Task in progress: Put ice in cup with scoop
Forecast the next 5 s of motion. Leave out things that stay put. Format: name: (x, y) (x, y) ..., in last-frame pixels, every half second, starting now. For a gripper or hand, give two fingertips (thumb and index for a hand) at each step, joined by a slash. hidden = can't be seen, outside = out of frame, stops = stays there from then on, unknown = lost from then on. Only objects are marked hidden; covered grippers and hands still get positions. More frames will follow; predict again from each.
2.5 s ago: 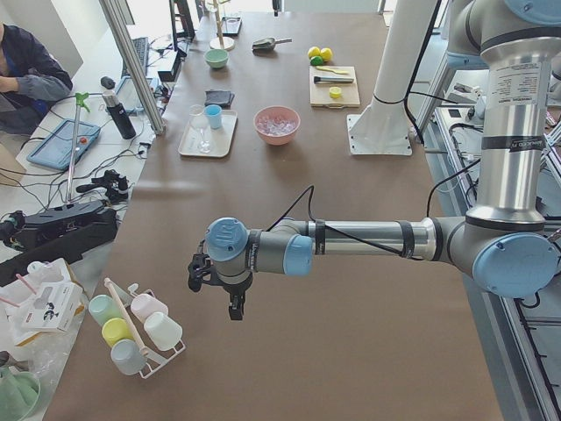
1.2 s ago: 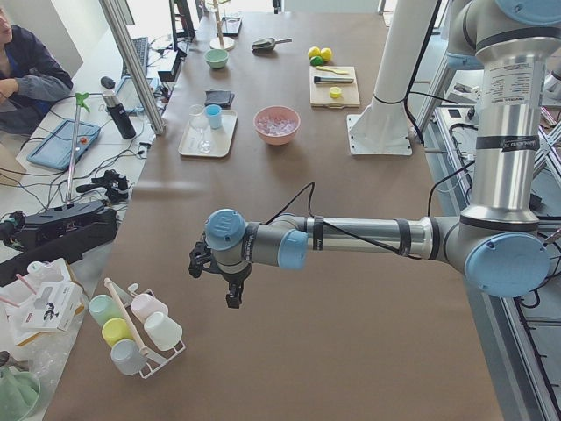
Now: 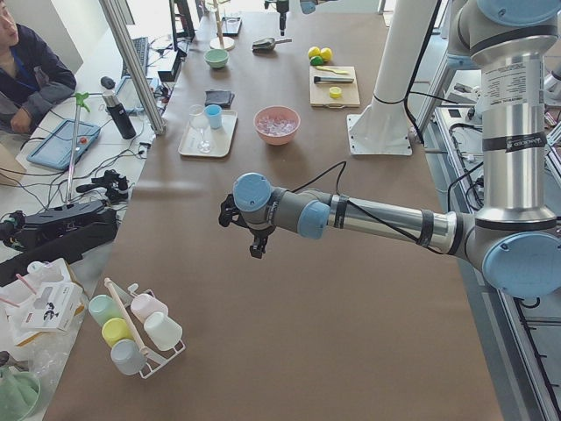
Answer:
metal scoop: (267, 44) (267, 44) (267, 43) (266, 43) (265, 42) (258, 37) (252, 32) (251, 25) (253, 24) (262, 39) (275, 49)
robot's left gripper: (261, 251)/(271, 224) (255, 223)/(269, 201) (262, 183)/(280, 168) (263, 169)/(283, 161) (258, 164)/(279, 160) (258, 163)/(278, 163) (254, 158)/(274, 157) (256, 152)/(276, 151) (264, 149)/(283, 147) stops
robot's right gripper: (283, 39)/(284, 32) (284, 43)/(285, 36) (285, 47)/(285, 39) (285, 47)/(285, 43) (283, 46)/(283, 44) (276, 43)/(276, 42) (273, 36)/(273, 34) (273, 26)/(272, 24) (272, 24)/(271, 22) (274, 31)/(271, 29) (289, 46)/(285, 45)

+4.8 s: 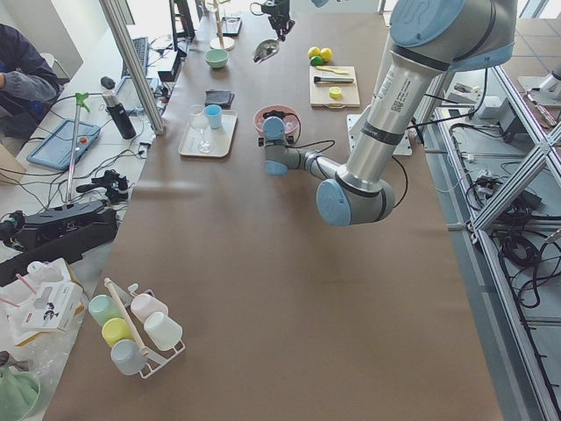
metal scoop: (267, 49) (287, 50) (290, 57) (284, 68) (278, 79) (279, 85) (280, 92) (280, 97) (278, 101) (275, 105) (271, 109)
robot's right gripper: (283, 43)/(280, 42) (298, 40)/(294, 39) (292, 38)/(287, 38) (283, 45)/(278, 45) (282, 55)/(277, 55) (282, 61)/(278, 61) (284, 66)/(279, 66) (285, 71)/(281, 71) (283, 77)/(279, 77) (280, 83)/(276, 83) (279, 90)/(275, 89)

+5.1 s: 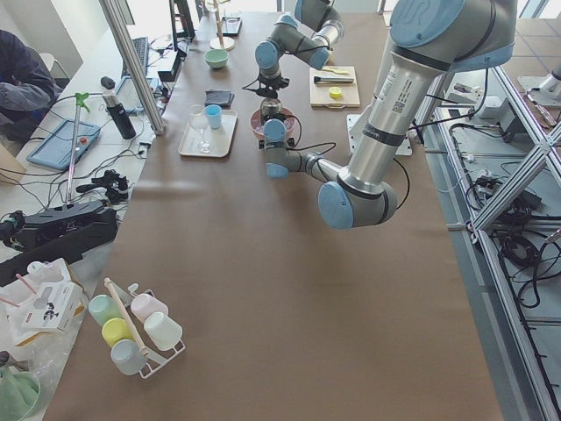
metal scoop: (271, 110) (268, 111) (264, 113) (264, 111) (263, 105) (261, 99) (249, 88) (237, 77) (224, 66) (223, 67) (224, 73)
robot's left gripper: (266, 148)/(286, 146) (267, 148)/(286, 147) (267, 148)/(287, 147) (259, 154)/(279, 153) (252, 158)/(273, 158) (247, 155)/(267, 154) (246, 153)/(266, 153) (248, 155)/(268, 154) (247, 158)/(268, 158) (231, 171)/(253, 169) (222, 199)/(246, 192)
robot's right gripper: (279, 90)/(275, 90) (276, 96)/(272, 95) (275, 100)/(271, 98) (277, 100)/(273, 98) (277, 99)/(273, 97) (278, 95)/(274, 93) (274, 85)/(271, 83) (264, 76)/(262, 74) (248, 67)/(247, 65) stops

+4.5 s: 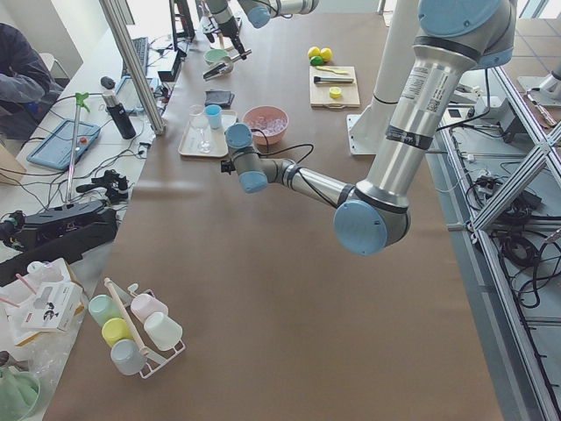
metal scoop: (223, 67) (224, 73) (225, 80) (227, 83) (230, 81) (235, 68) (241, 51) (247, 34) (255, 40) (263, 50) (266, 57)
person's hand: outside outside outside outside outside outside outside (18, 107)/(16, 115) (22, 109)/(21, 118) (26, 111)/(26, 122) (27, 112)/(27, 122)
robot's left gripper: (230, 172)/(253, 170) (221, 202)/(245, 194) (207, 230)/(231, 216) (210, 274)/(227, 248) (229, 296)/(229, 264) (232, 297)/(229, 266) (232, 291)/(231, 261) (232, 292)/(238, 261) (239, 296)/(245, 265) stops
robot's right gripper: (246, 61)/(244, 59) (247, 66)/(245, 64) (246, 72)/(245, 70) (251, 71)/(249, 69) (252, 68)/(250, 66) (246, 52)/(244, 50) (251, 33)/(250, 30) (266, 36)/(266, 34) (277, 46)/(277, 44) (283, 56)/(284, 54) (291, 66)/(292, 65)

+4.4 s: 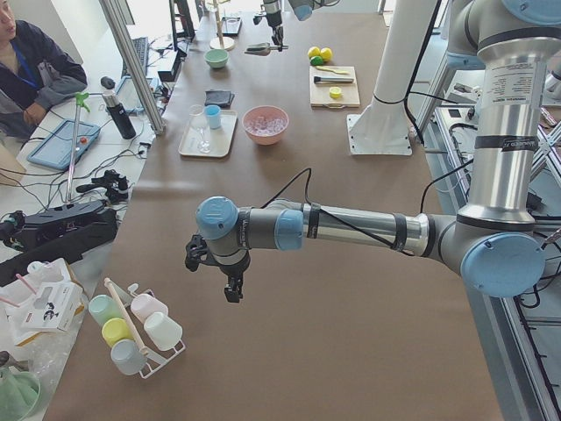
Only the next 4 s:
metal scoop: (262, 49) (265, 56) (269, 62) (272, 68) stops
robot's right gripper: (282, 54)/(282, 53) (290, 65)/(291, 63) (292, 68)/(292, 66) (292, 70)/(292, 68) (289, 66)/(289, 62) (274, 46)/(276, 40) (266, 12)/(270, 7) (279, 11)/(281, 5) (281, 12)/(283, 6)

